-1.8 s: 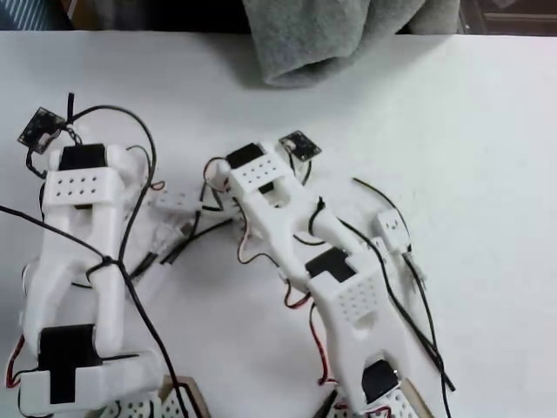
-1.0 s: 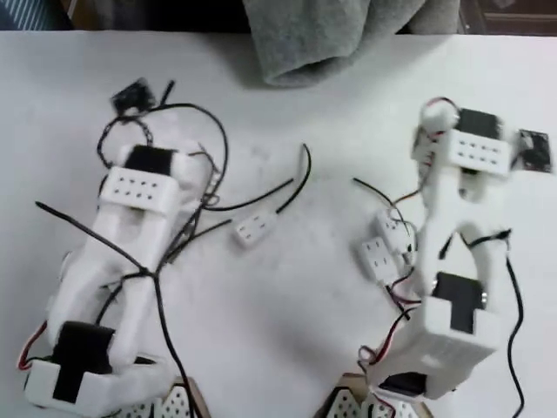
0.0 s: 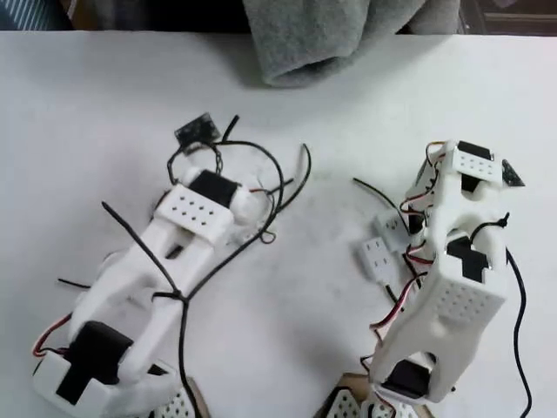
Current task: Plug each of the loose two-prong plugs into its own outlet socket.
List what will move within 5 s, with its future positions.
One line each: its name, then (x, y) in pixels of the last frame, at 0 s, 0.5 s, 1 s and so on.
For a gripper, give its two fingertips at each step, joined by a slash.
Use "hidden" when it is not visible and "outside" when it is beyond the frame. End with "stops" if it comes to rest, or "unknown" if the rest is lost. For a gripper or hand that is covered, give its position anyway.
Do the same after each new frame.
white outlet socket with looped black cord: (258, 225) (258, 225) (258, 228) (265, 231) (265, 235) (265, 236) (265, 234) (265, 225) (265, 216) (248, 172) (235, 138)
left gripper: (250, 221)/(238, 235) (241, 221)/(232, 237) (245, 221)/(242, 241) (253, 219)/(254, 243) (264, 222)/(263, 244) (263, 224)/(260, 248) (260, 224)/(257, 249) (262, 217)/(261, 239) (263, 209)/(265, 230) (246, 164)/(253, 185) (228, 126)/(237, 147)

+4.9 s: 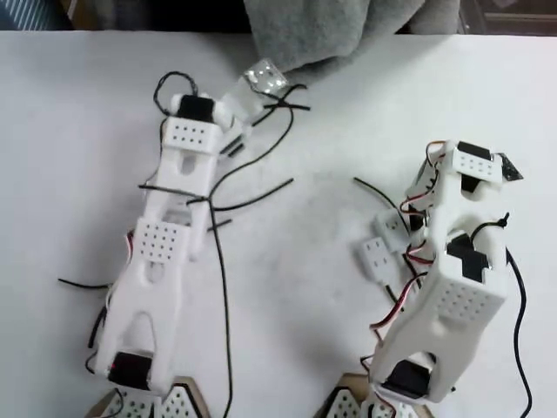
white outlet socket with short black cord: (184, 201) (184, 201) (184, 201) (184, 201) (184, 201) (184, 201) (184, 201) (191, 215) (200, 179) (276, 165) (341, 167)
left gripper: (233, 127)/(243, 149) (207, 121)/(212, 141) (87, 98)/(93, 118) outside outside outside outside outside outside outside outside
right gripper: (414, 229)/(437, 229) (414, 229)/(437, 229) (410, 230)/(433, 229) (335, 183)/(359, 174) (231, 190)/(249, 171) (192, 216)/(208, 191) (178, 230)/(191, 200) (185, 229)/(195, 206) (193, 192)/(205, 169) (267, 173)/(287, 156) (325, 175)/(348, 158)

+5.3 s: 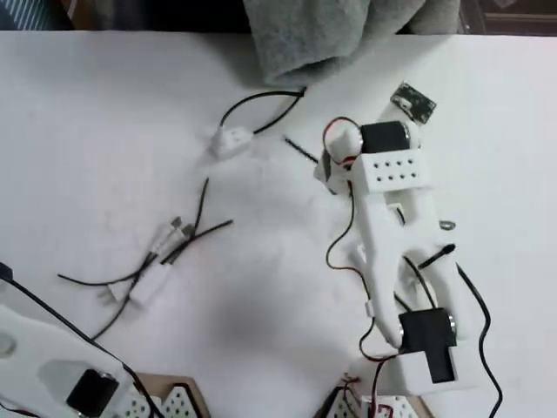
white outlet socket with short black cord: (369, 183) (350, 200) (350, 200) (350, 200) (343, 177) (339, 180) (310, 249) (303, 275) (297, 277) (257, 299) (217, 322)
right gripper: (345, 193)/(367, 172) (374, 179)/(396, 165) (338, 205)/(359, 192) (336, 206)/(359, 193) (337, 169)/(357, 179) (330, 172)/(353, 180) (298, 246)/(322, 239) (291, 273)/(313, 264) (281, 277)/(305, 267) (244, 303)/(264, 289) (207, 330)/(222, 310)

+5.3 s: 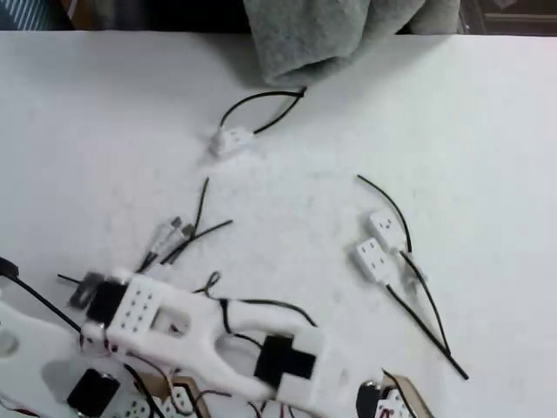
white outlet socket with short black cord: (193, 335) (209, 322) (225, 307) (263, 299) (273, 281) (275, 280) (275, 280) (269, 293) (267, 301) (267, 305) (282, 305)
right gripper: (184, 346)/(197, 323) (204, 334)/(216, 311) (209, 322)/(222, 299) (239, 292)/(259, 276) (258, 264)/(279, 251) (286, 225)/(306, 214) (266, 285)/(289, 271) (240, 306)/(264, 286) (242, 319)/(264, 298) (253, 332)/(272, 309) (269, 331)/(290, 310)

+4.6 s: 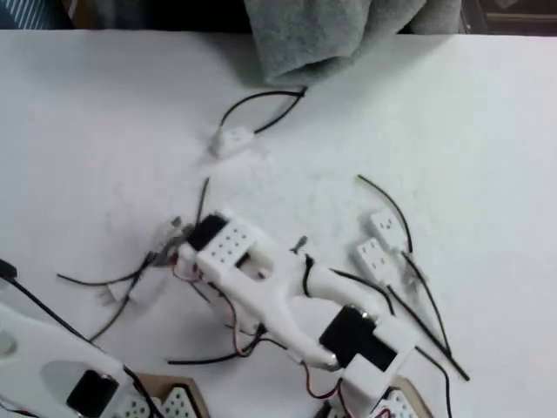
white outlet socket with short black cord: (267, 305) (288, 301) (299, 294) (293, 285) (284, 272) (284, 272) (284, 274) (284, 276) (288, 272) (286, 264) (264, 264)
right gripper: (255, 334)/(274, 312) (276, 326)/(297, 307) (289, 317)/(311, 300) (283, 301)/(305, 284) (273, 278)/(295, 263) (264, 275)/(286, 260) (263, 280)/(285, 264) (262, 285)/(284, 268) (268, 281)/(291, 266) (270, 269)/(292, 255) (246, 263)/(268, 248)

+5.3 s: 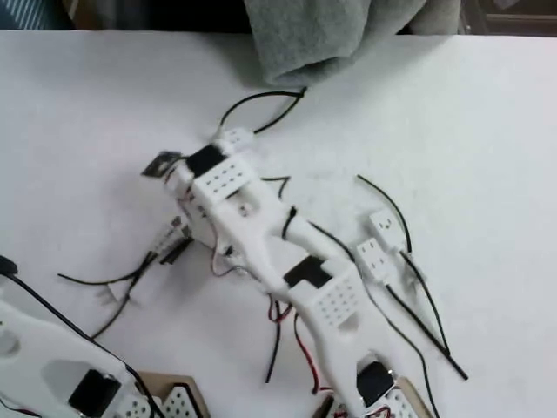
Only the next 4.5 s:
white outlet socket with short black cord: (252, 263) (246, 264) (230, 288) (217, 325) (225, 312) (238, 286) (243, 271) (232, 276) (209, 302) (195, 318)
right gripper: (232, 259)/(254, 244) (248, 256)/(270, 241) (222, 290)/(240, 271) (208, 336)/(221, 312) (214, 322)/(229, 300) (223, 293)/(241, 275) (233, 270)/(254, 254) (240, 263)/(260, 247) (211, 307)/(227, 287) (193, 334)/(207, 310)

